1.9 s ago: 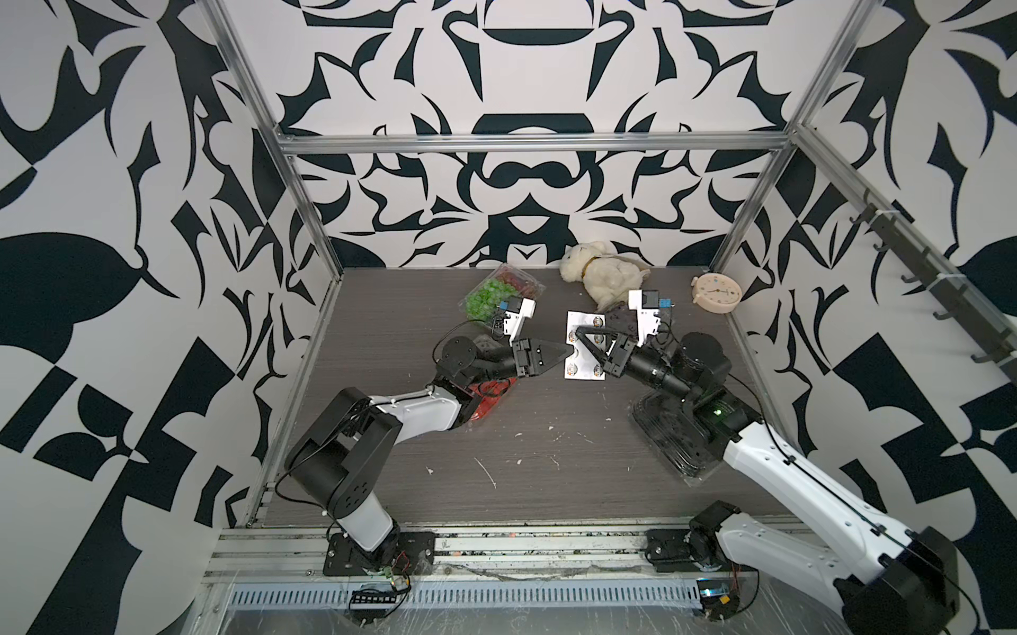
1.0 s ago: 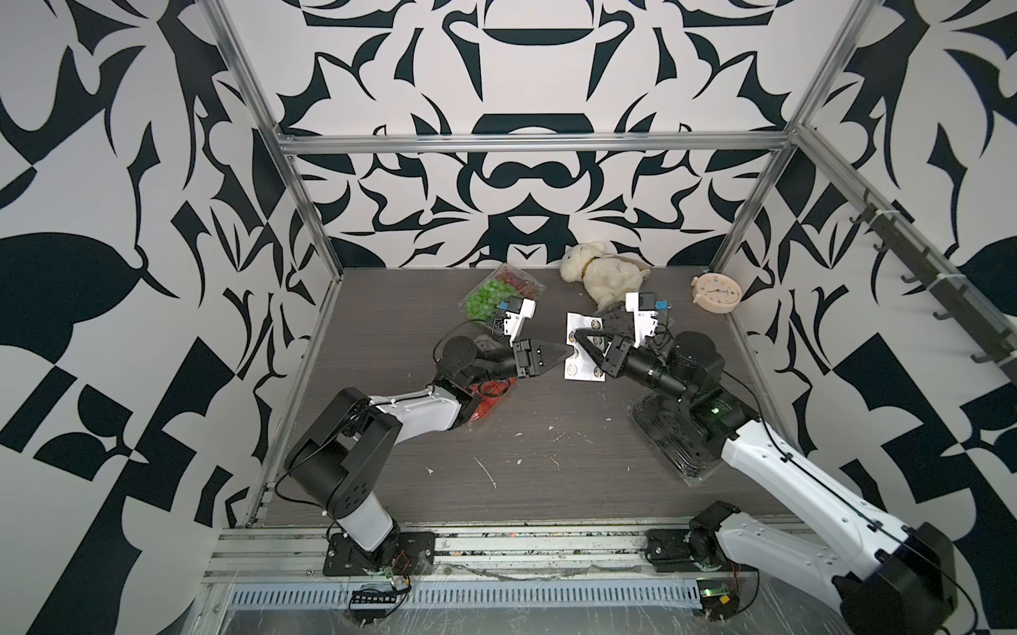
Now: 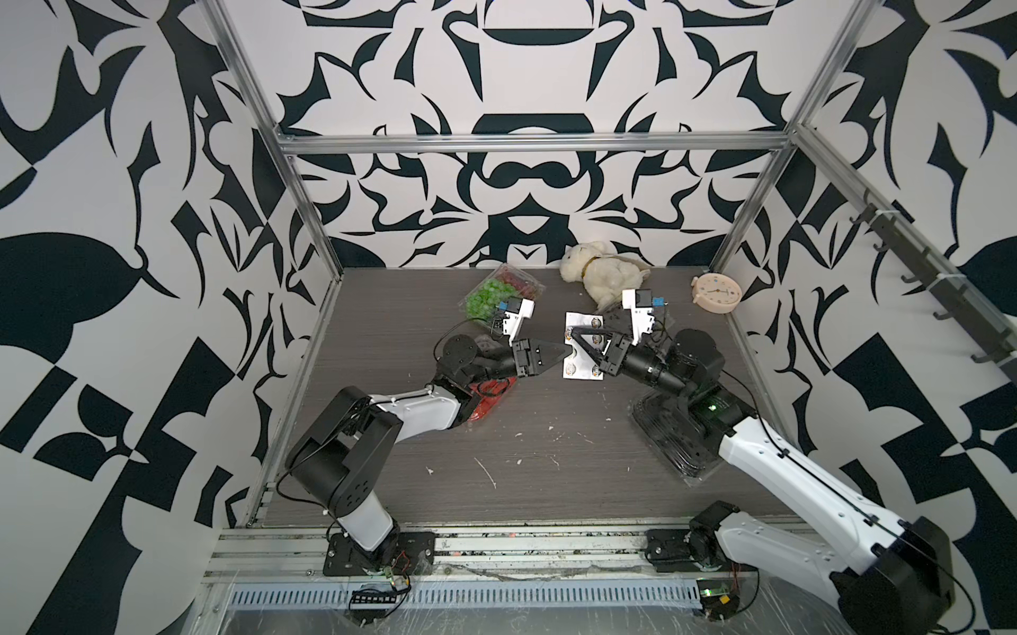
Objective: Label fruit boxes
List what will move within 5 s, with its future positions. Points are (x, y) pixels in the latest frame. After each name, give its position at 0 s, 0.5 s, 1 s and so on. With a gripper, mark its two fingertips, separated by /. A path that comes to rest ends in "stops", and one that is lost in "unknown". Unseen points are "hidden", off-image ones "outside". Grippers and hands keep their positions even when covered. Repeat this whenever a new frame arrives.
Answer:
white sticker sheet: (583, 346) (539, 314) (524, 302) stops
round fruit sticker: (572, 337) (607, 322) (632, 317) (627, 321) (627, 324) (630, 322) (631, 321) (631, 319) (631, 319) hidden hidden
round fruit sticker: (572, 352) (531, 321) (515, 310) stops
robot's left gripper: (570, 348)/(570, 348) (529, 319)/(529, 319) (513, 305)/(513, 305) stops
robot's right gripper: (573, 332)/(573, 332) (612, 319)/(612, 319) (635, 316)/(635, 316) (629, 314)/(629, 314) stops

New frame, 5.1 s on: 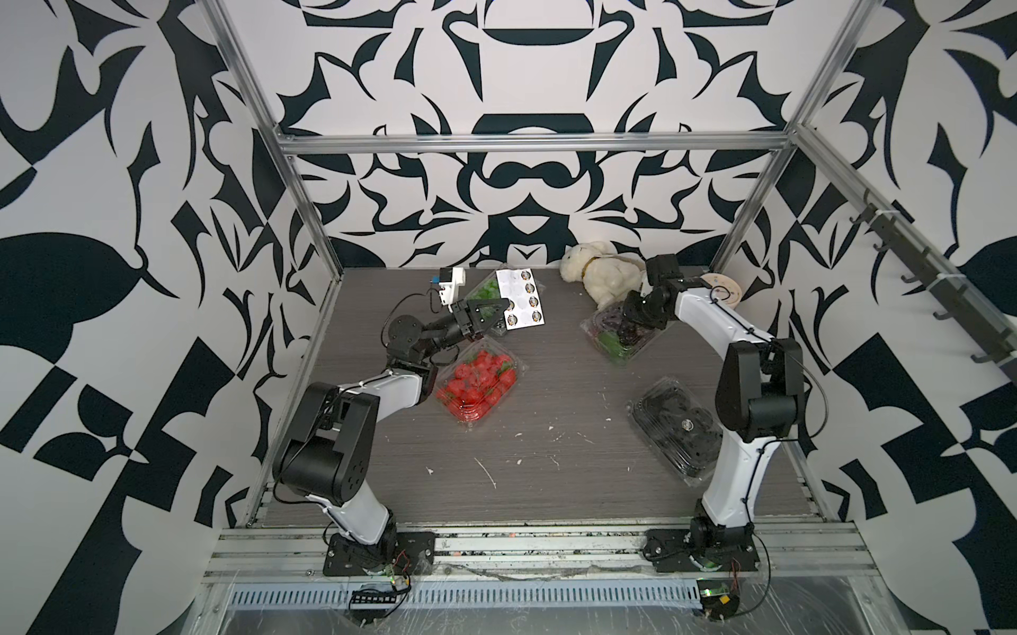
white sticker sheet: (520, 298) (524, 301) (538, 307) (549, 308) (548, 301) stops
round fruit sticker: (510, 306) (514, 308) (527, 314) (538, 315) (537, 309) stops
robot's left gripper: (507, 302)/(507, 302) (508, 303)/(508, 303) (530, 314)/(530, 314) (535, 311)/(535, 311) stops
robot's right gripper: (626, 315)/(634, 318) (620, 302)/(629, 306) (561, 310)/(568, 313) (551, 306)/(551, 308) (545, 312)/(545, 313) stops

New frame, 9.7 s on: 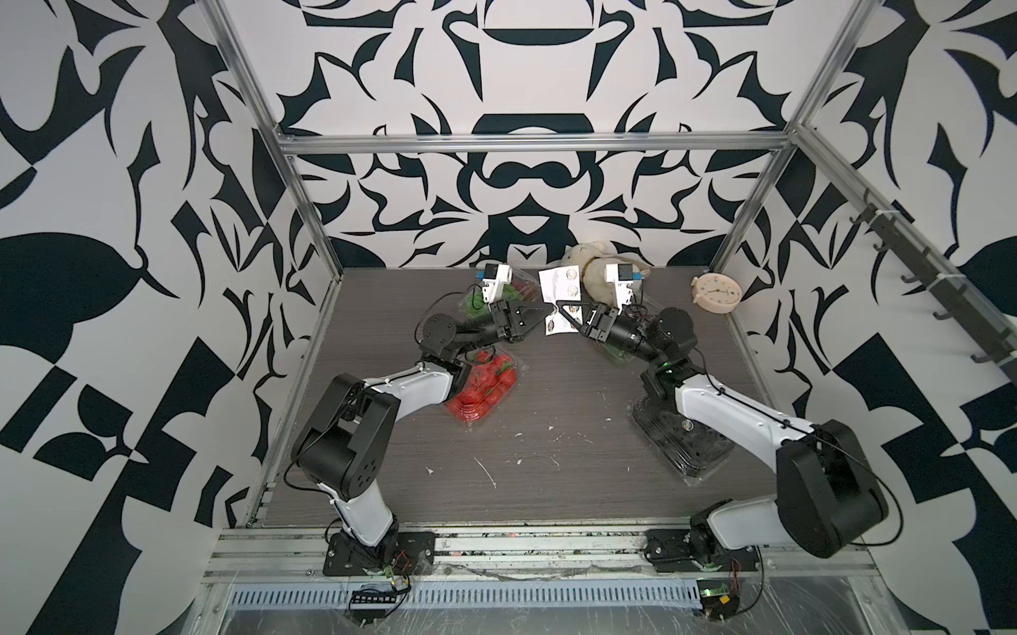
robot's right gripper: (557, 305)/(557, 305) (581, 307)/(583, 308) (563, 306)/(566, 306) (549, 310)/(553, 310) (549, 308)/(550, 308) stops

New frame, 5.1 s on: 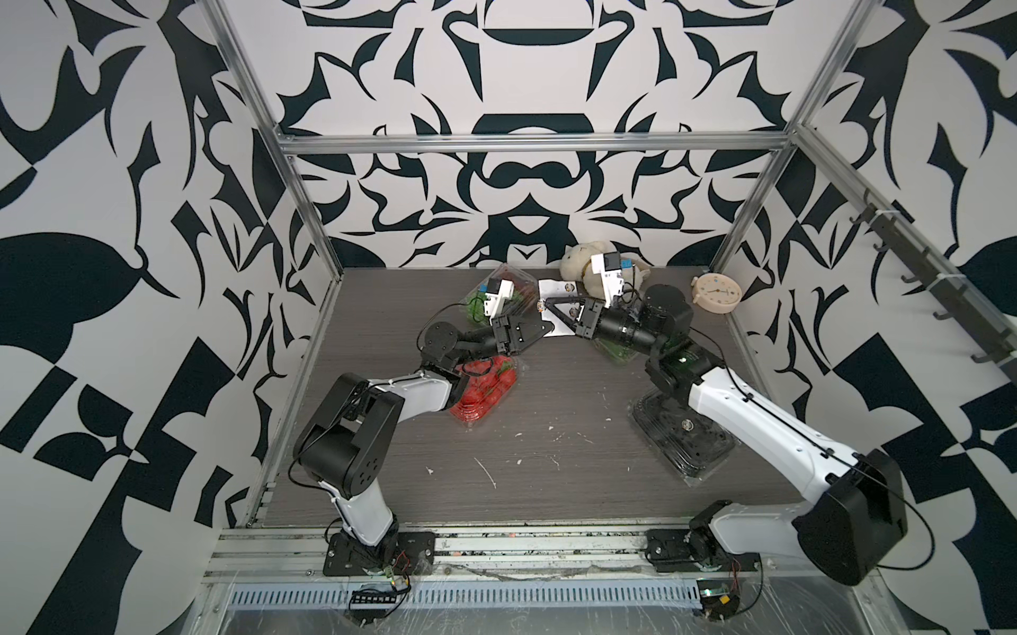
white sticker sheet: (559, 308) (493, 286) (455, 286) (435, 292) (435, 293) (437, 295) (438, 295) (439, 295) (439, 295) (447, 293) (487, 291)
round fruit sticker: (542, 305) (536, 305) (494, 337) (472, 370) (476, 371) (477, 371) (478, 371) (478, 371) (482, 373) stops
robot's left gripper: (551, 326)/(551, 326) (490, 304)/(490, 304) (445, 298)/(445, 298) (442, 316)/(442, 316) (442, 317)/(442, 317) (443, 319)/(443, 319) (444, 319)/(444, 319) (444, 319)/(444, 319) (445, 319)/(445, 319) (448, 316)/(448, 316) (481, 314)/(481, 314)
robot's right gripper: (546, 303)/(546, 303) (540, 301)/(540, 301) (499, 327)/(499, 327) (472, 367)/(472, 367) (477, 367)/(477, 367) (478, 370)/(480, 370) (480, 365)/(480, 365) (474, 366)/(474, 366) (476, 373)/(476, 373) (490, 369)/(493, 369) (517, 334)/(526, 334)

